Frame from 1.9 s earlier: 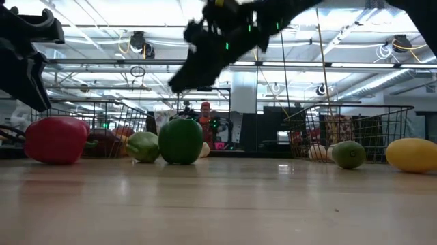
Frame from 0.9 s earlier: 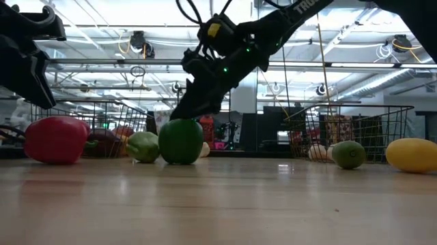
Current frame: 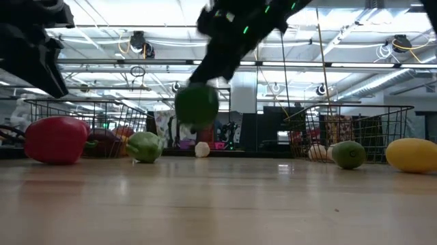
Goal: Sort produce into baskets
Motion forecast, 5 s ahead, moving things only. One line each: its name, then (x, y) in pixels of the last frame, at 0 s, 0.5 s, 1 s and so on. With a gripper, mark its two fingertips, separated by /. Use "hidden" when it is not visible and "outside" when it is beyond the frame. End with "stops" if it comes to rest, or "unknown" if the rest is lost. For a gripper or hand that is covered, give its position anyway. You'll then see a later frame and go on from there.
green bell pepper: (197, 106) (276, 51) (300, 66) (315, 92) (330, 118) (343, 133) (341, 143) stops
robot's left gripper: (66, 94)/(60, 96) (102, 53)/(96, 50) (143, 24)/(141, 21) (148, 30)/(146, 28) (150, 34)/(149, 31) (154, 29)/(153, 26) (157, 37)/(155, 34) (158, 38)/(156, 36) (155, 41)/(156, 37) (136, 52)/(134, 45) (54, 79)/(47, 73)
robot's right gripper: (190, 84)/(190, 84) (268, 28)/(268, 28) (310, 45)/(310, 45) (321, 86)/(321, 85) (323, 107)/(323, 107) (333, 121)/(335, 120) (327, 123)/(332, 121) (293, 47)/(299, 54) (289, 39)/(289, 50) (239, 30)/(241, 40) (145, 81)/(150, 85)

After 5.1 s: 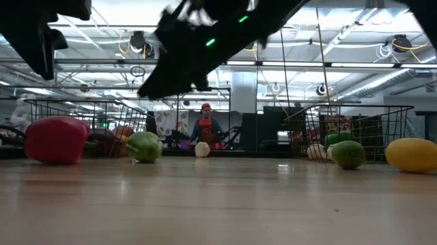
light green chayote: (144, 147) (144, 147) (144, 147) (145, 147) (146, 147) (138, 146) (130, 146) (126, 146) (120, 146) (115, 146) (113, 146)
robot's right gripper: (140, 94)/(149, 96) (147, 126)/(167, 125) (143, 138)/(171, 135) (140, 151)/(169, 147) (143, 152)/(172, 150) (135, 160)/(162, 158) (134, 160)/(157, 155) (142, 159)/(158, 153) (132, 154)/(144, 151) (128, 151)/(142, 149) (119, 146)/(135, 141)

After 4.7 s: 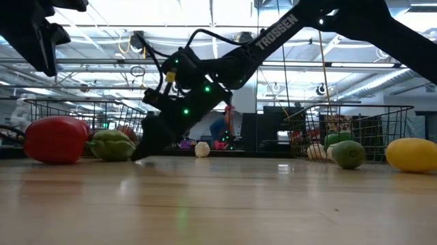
light green chayote: (113, 146) (114, 146) (115, 146) (115, 146) (112, 145) (109, 145) (109, 145) (107, 146) (106, 146) (106, 146) (114, 133)
robot's left gripper: (51, 75)/(41, 70) (54, 75)/(44, 70) (54, 75)/(44, 70) (53, 75)/(43, 70) (53, 75)/(43, 70) (53, 75)/(43, 70) (59, 75)/(50, 70) (66, 78)/(58, 74) stops
robot's right gripper: (132, 157)/(145, 151) (109, 139)/(125, 132) (105, 127)/(122, 125) (114, 137)/(128, 136) (115, 146)/(128, 147) (123, 136)/(135, 132) (124, 129)/(134, 129) (113, 145)/(122, 143) (114, 152)/(122, 150) (114, 151)/(121, 150) (126, 137)/(131, 138)

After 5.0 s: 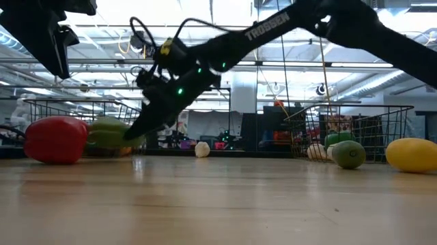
light green chayote: (114, 133) (169, 102) (224, 70) (282, 25) (315, 50) (322, 100) (327, 143) (335, 149) stops
robot's left gripper: (65, 78)/(57, 73) (63, 78)/(55, 73) (66, 78)/(58, 74) (68, 78)/(60, 74) (74, 75)/(65, 70) (101, 73)/(95, 69) (108, 73)/(102, 69) (112, 72)/(106, 69) (104, 60)/(99, 50) outside outside
robot's right gripper: (126, 137)/(131, 138) (187, 116)/(186, 124) (243, 69)/(240, 83) (288, 24)/(291, 23) (323, 43)/(334, 39) (333, 109)/(342, 101) (320, 117)/(334, 110) (265, 40)/(280, 47) outside outside outside/(253, 5)

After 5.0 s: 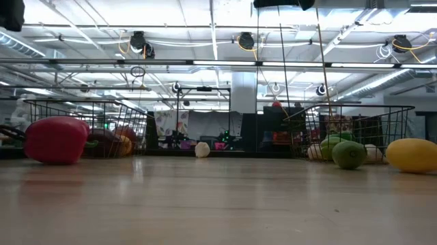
long red chili pepper: hidden hidden hidden hidden hidden hidden hidden (1, 141) (22, 116) (68, 95) (112, 69)
robot's left gripper: outside outside outside outside outside outside outside outside outside (48, 107)/(30, 106) (108, 72)/(102, 66)
robot's right gripper: outside/(253, 5) outside/(253, 5) outside/(253, 5) outside/(253, 5) outside/(253, 7) outside/(253, 7) outside/(253, 7) outside/(253, 7) outside/(243, 12) (186, 31)/(193, 56) (166, 44)/(175, 64)

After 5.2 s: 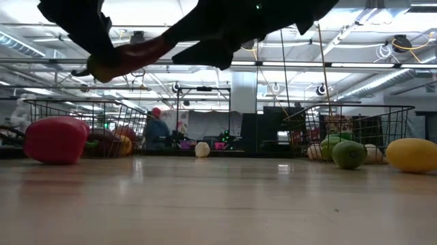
long red chili pepper: (128, 59) (142, 58) (149, 56) (151, 55) (152, 54) (152, 55) (154, 69) (172, 136) (185, 155) (184, 155) (181, 155)
robot's left gripper: (118, 69)/(114, 63) (131, 70)/(129, 65) (138, 66)/(136, 61) (140, 65)/(139, 60) (140, 65)/(140, 60) (142, 64)/(142, 60) (146, 61)/(149, 56) (131, 32)/(131, 14) (121, 71)/(118, 64) (126, 82)/(124, 79) (120, 82)/(114, 80)
robot's right gripper: (164, 39)/(172, 60) (161, 31)/(169, 52) (162, 34)/(168, 49) (163, 37)/(167, 47) (163, 37)/(167, 46) (164, 37)/(167, 45) (164, 39)/(167, 47) (167, 44)/(170, 51) (205, 107)/(202, 108) (204, 167)/(194, 156) (196, 158)/(192, 152)

